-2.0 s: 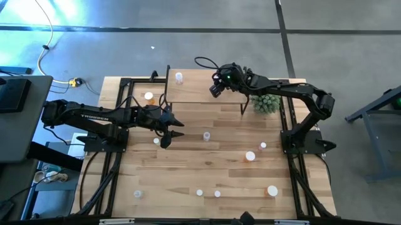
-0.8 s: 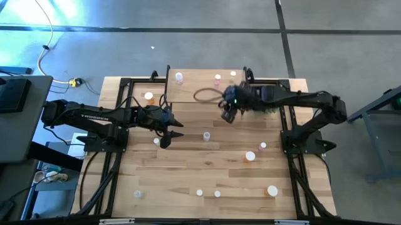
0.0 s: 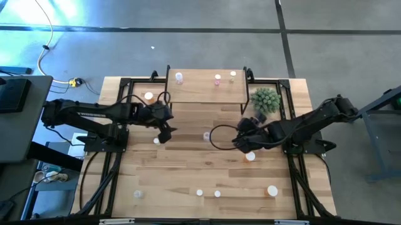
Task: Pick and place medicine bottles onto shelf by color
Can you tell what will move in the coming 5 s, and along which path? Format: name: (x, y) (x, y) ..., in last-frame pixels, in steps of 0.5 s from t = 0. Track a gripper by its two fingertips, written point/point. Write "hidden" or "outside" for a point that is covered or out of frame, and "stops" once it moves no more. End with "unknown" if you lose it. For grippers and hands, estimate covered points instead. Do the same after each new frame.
robot's left gripper: (173, 118)/(176, 129) (153, 112)/(159, 122) (140, 99)/(149, 105) (138, 100)/(148, 105) (146, 100)/(155, 104) (144, 95)/(153, 97) stops

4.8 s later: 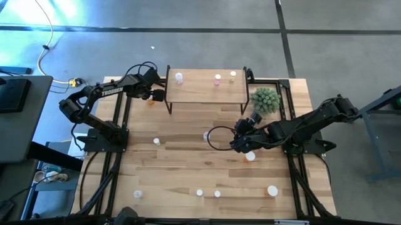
orange pill bottle with white cap: (150, 98) (150, 99) (150, 100) (150, 101) (147, 101) (143, 105) (140, 108) hidden hidden hidden (166, 126)
robot's left gripper: (144, 96)/(154, 97) (146, 96)/(153, 97) (145, 99)/(152, 101) (144, 100)/(151, 102) (143, 100)/(150, 102) (136, 103)/(143, 105) (141, 109)/(147, 113) (147, 118)/(153, 122) (156, 124)/(161, 129) (158, 125)/(163, 130) (163, 120)/(167, 125)
robot's right gripper: (231, 130)/(236, 124) (231, 130)/(236, 124) (231, 130)/(236, 124) (231, 130)/(236, 124) (231, 130)/(236, 124) (231, 130)/(236, 124) (231, 130)/(235, 124) (231, 130)/(235, 124) (224, 135)/(228, 128) (212, 134)/(215, 123) (205, 116)/(209, 104)

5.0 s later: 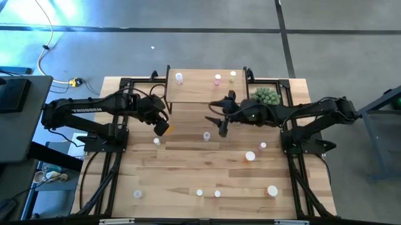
orange pill bottle with white cap: (166, 126) (167, 126) (168, 127) (170, 128) (173, 128) (177, 128) stops
robot's left gripper: (163, 120)/(167, 125) (163, 119)/(167, 124) (163, 121)/(167, 127) (164, 123)/(168, 130) (169, 123)/(173, 129) (172, 122)/(175, 128) (173, 122)/(176, 129) stops
robot's right gripper: (205, 116)/(209, 104) (195, 124)/(197, 112) (184, 133)/(185, 121) (174, 136)/(175, 124) stops

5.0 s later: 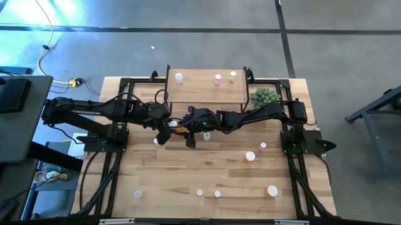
orange pill bottle with white cap: (177, 128) (177, 127) (177, 127) (180, 116) (189, 94) (193, 83) (193, 83) (198, 86) (203, 88) (200, 89) (198, 89)
robot's left gripper: (173, 122)/(176, 131) (173, 124)/(176, 134) (169, 120)/(172, 131) (167, 120)/(169, 131) (174, 117)/(175, 129) (180, 112)/(181, 123) (178, 108)/(180, 119) stops
robot's right gripper: (175, 133)/(176, 126) (175, 133)/(176, 125) (175, 132)/(176, 124) (179, 121)/(181, 113) (185, 101)/(187, 93) (194, 82)/(198, 74) (191, 89)/(195, 82) (199, 92)/(203, 86) (199, 93)/(203, 87) (196, 93)/(201, 88) (194, 93)/(198, 88)

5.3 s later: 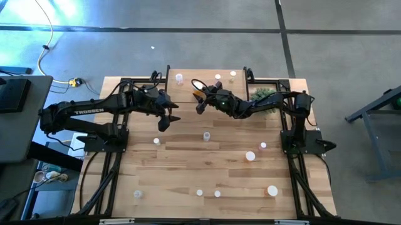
robot's right gripper: (193, 94)/(199, 88) (194, 95)/(200, 88) (195, 96)/(201, 90) (198, 101)/(204, 93) (199, 84)/(201, 80) (196, 84)/(196, 84) (195, 87)/(195, 87) (196, 88)/(196, 88) (196, 86)/(196, 86) (197, 87)/(197, 87) (197, 100)/(197, 100)

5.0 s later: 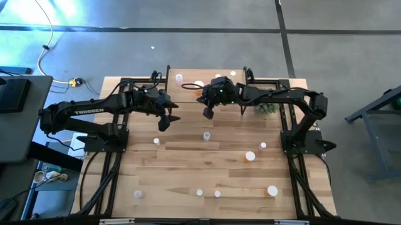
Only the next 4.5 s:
orange pill bottle with white cap: (199, 88) (199, 87) (199, 81) stops
robot's left gripper: (178, 107)/(180, 118) (178, 107)/(180, 118) (178, 107)/(180, 118) (178, 108)/(180, 118) (178, 108)/(180, 118) (177, 109)/(178, 120) (177, 109)/(178, 120) (180, 118)/(181, 130) (184, 130)/(183, 141) (183, 127)/(183, 139)
robot's right gripper: (197, 100)/(197, 100) (199, 93)/(199, 93) (200, 85)/(200, 85) (201, 86)/(201, 86) (212, 102)/(212, 102) (220, 127)/(220, 127) (226, 138)/(226, 138) (225, 141)/(225, 141) (221, 138)/(222, 132) (213, 141)/(214, 134)

